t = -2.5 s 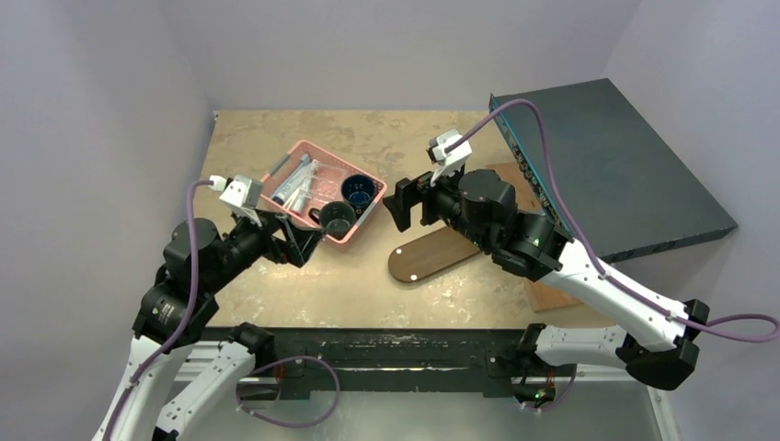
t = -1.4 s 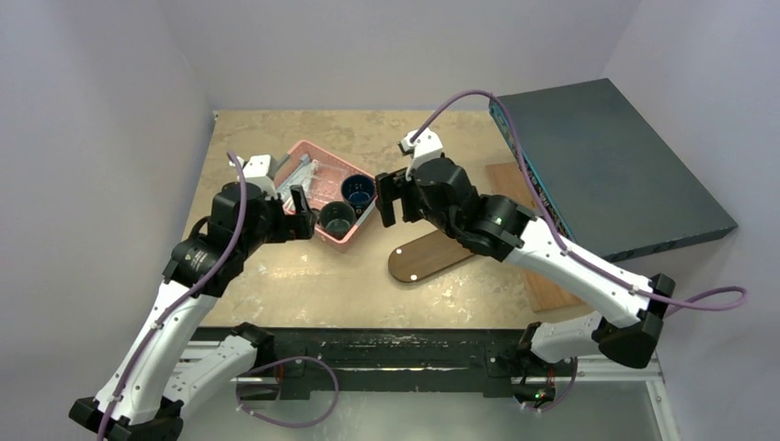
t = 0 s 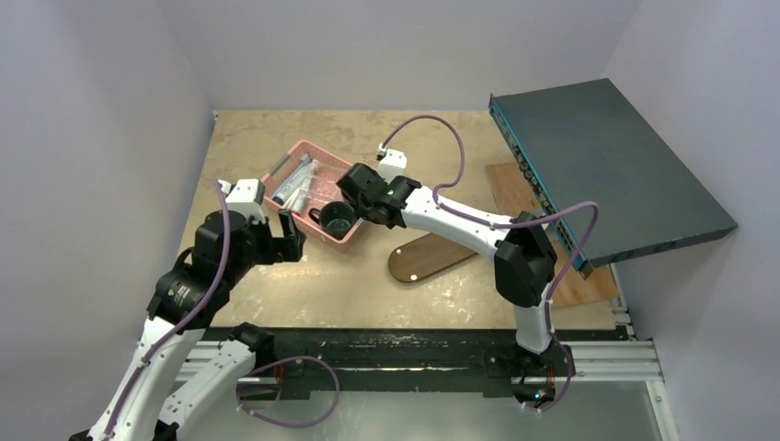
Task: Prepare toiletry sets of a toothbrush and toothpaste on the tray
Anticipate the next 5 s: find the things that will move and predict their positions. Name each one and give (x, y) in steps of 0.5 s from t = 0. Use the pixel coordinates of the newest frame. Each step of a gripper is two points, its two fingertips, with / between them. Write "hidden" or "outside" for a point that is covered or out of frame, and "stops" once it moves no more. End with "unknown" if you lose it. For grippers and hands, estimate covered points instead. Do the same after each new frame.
pink plastic basket: (323, 192) (323, 192) (323, 192) (323, 192) (322, 197) (323, 206) (335, 208) (353, 203) stops
dark green mug: (336, 219) (336, 219) (336, 219) (336, 219) (339, 221) (351, 222) (370, 216) (390, 206) (396, 203) stops
dark blue mug: (358, 191) (358, 191) (358, 191) (358, 191) (356, 192) (355, 191) (366, 185) (381, 179) stops
clear plastic holder: (327, 184) (327, 184) (327, 184) (327, 184) (324, 188) (322, 195) (334, 197) (349, 194) stops
grey toothpaste tube: (290, 183) (290, 183) (290, 183) (290, 183) (287, 189) (285, 205) (297, 214) (314, 215) stops
grey toothpaste tube: (303, 191) (303, 191) (303, 191) (303, 191) (302, 196) (302, 209) (315, 215) (333, 213) stops
white toothbrushes: (300, 184) (300, 184) (300, 184) (300, 184) (298, 190) (296, 205) (307, 211) (324, 210) stops
robot's right gripper: (367, 207)/(382, 211) (367, 206)/(381, 211) (365, 206)/(376, 210) (367, 209)/(376, 213) (372, 208)/(373, 209) (378, 204)/(378, 204) (390, 193)/(390, 193) (408, 181)/(409, 181) (409, 176)/(422, 173) (427, 166)/(447, 165) (440, 193)/(460, 192)

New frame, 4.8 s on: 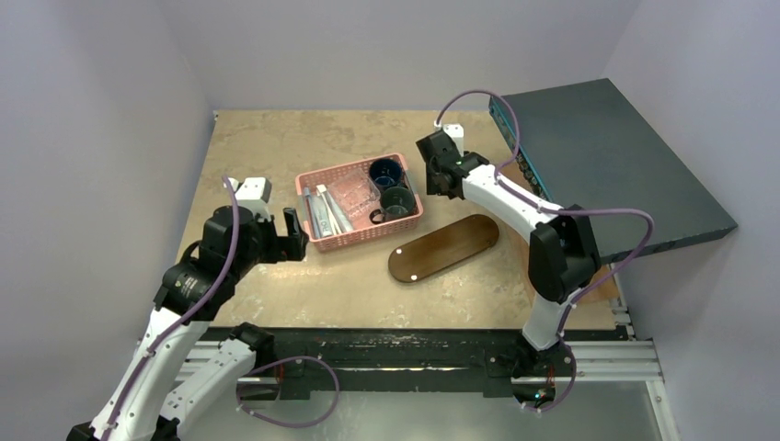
oval wooden tray: (444, 247) (444, 247) (444, 247) (443, 248) (437, 256) (417, 268) (405, 278) (397, 284) (395, 289) stops
robot's right gripper: (440, 187)/(459, 187) (444, 204)/(463, 204) (465, 209)/(487, 211) (469, 212)/(492, 215) (470, 223)/(492, 227) (451, 237)/(473, 241) (439, 250)/(461, 255) (432, 258)/(454, 264) (430, 267)/(453, 273) (430, 248)/(454, 253) (410, 213)/(434, 213)

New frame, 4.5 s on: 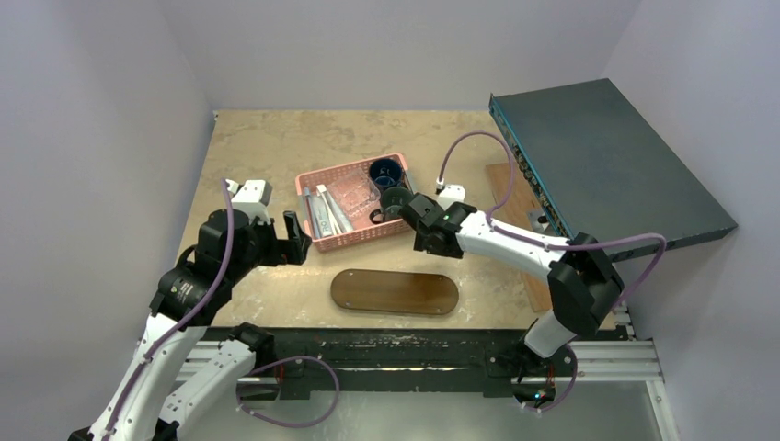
dark green mug: (396, 203) (396, 203) (396, 203) (396, 203) (394, 203) (394, 202) (395, 200) (387, 211) (377, 232) (367, 253) (357, 277)
robot's left gripper: (271, 236)/(310, 239) (271, 236)/(310, 239) (271, 236)/(311, 239) (272, 236)/(311, 240) (273, 236)/(312, 240) (274, 236)/(313, 240) (274, 236)/(313, 240) (274, 236)/(312, 240) (266, 235)/(306, 238) (247, 236)/(288, 237) (228, 240)/(270, 237)
robot's right gripper: (428, 245)/(453, 249) (407, 210)/(431, 209) (379, 204)/(396, 195) (379, 210)/(391, 200) (382, 212)/(392, 205) (385, 217)/(386, 216) (387, 210)/(387, 210) (391, 192)/(391, 191) (379, 220)/(380, 219) (359, 257)/(360, 256) (349, 283)/(350, 283)

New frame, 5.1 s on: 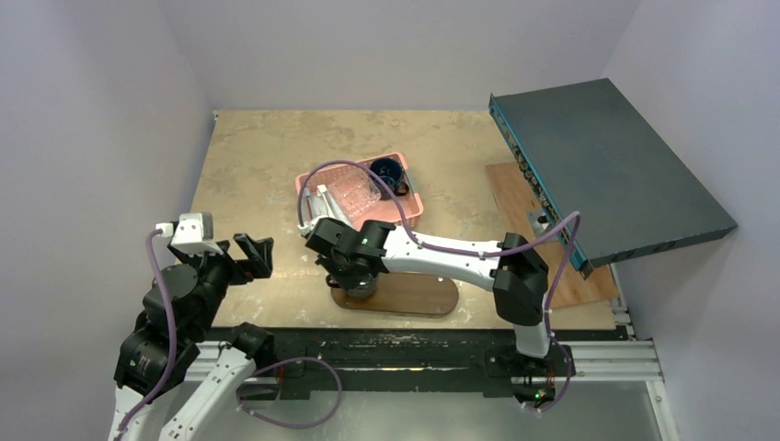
robot's right gripper: (347, 284)/(347, 283) (342, 291)/(342, 290) (338, 291)/(338, 291) (335, 292)/(336, 291) (330, 292)/(338, 283) (334, 253)/(345, 245) (361, 194)/(376, 189) (364, 170)/(378, 168) (368, 159)/(381, 161) (366, 159)/(379, 161) (368, 168)/(377, 169)

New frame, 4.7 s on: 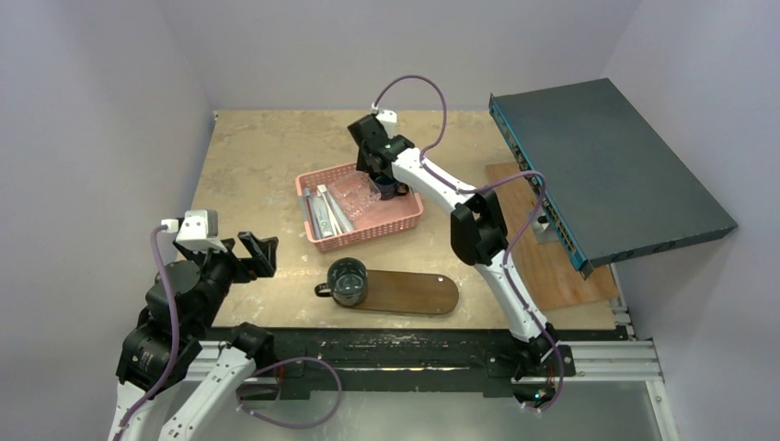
dark blue mug: (386, 179) (387, 178) (388, 176) (392, 166) hidden hidden hidden (418, 268) (425, 276) (437, 287) (442, 290)
robot's right gripper: (366, 165)/(378, 167) (371, 170)/(373, 170) (374, 171)/(375, 171) (384, 144)/(385, 144) (389, 150)/(390, 150) (383, 178)/(384, 178) (391, 217)/(392, 217) (400, 253)/(401, 253) (409, 274)/(410, 274) (420, 285)/(420, 284) (424, 286)/(424, 286)

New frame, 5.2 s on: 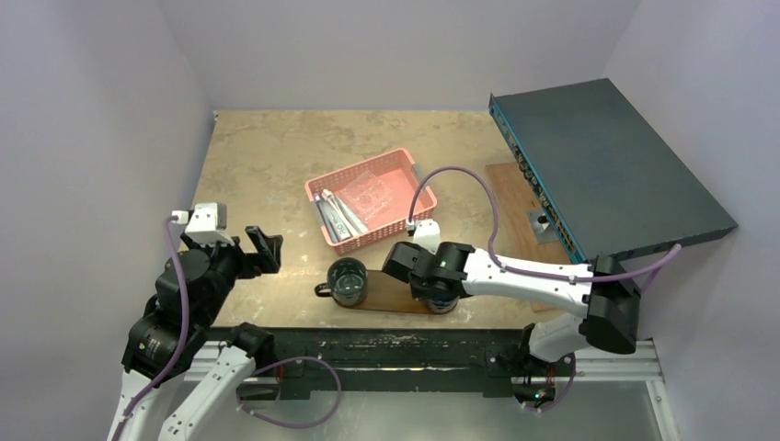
clear plastic holder: (367, 195) (367, 195) (367, 195) (367, 195) (367, 195) (367, 195) (367, 195) (367, 195) (366, 194) (364, 193) (371, 171)
robot's right gripper: (424, 288)/(425, 287) (424, 289)/(425, 289) (417, 274)/(431, 272) (394, 230)/(411, 226) (380, 202)/(398, 193) (365, 189)/(377, 180) (363, 193)/(373, 186) (365, 197)/(374, 191) (368, 200)/(373, 196) (372, 195)/(375, 193) (381, 167)/(385, 165)

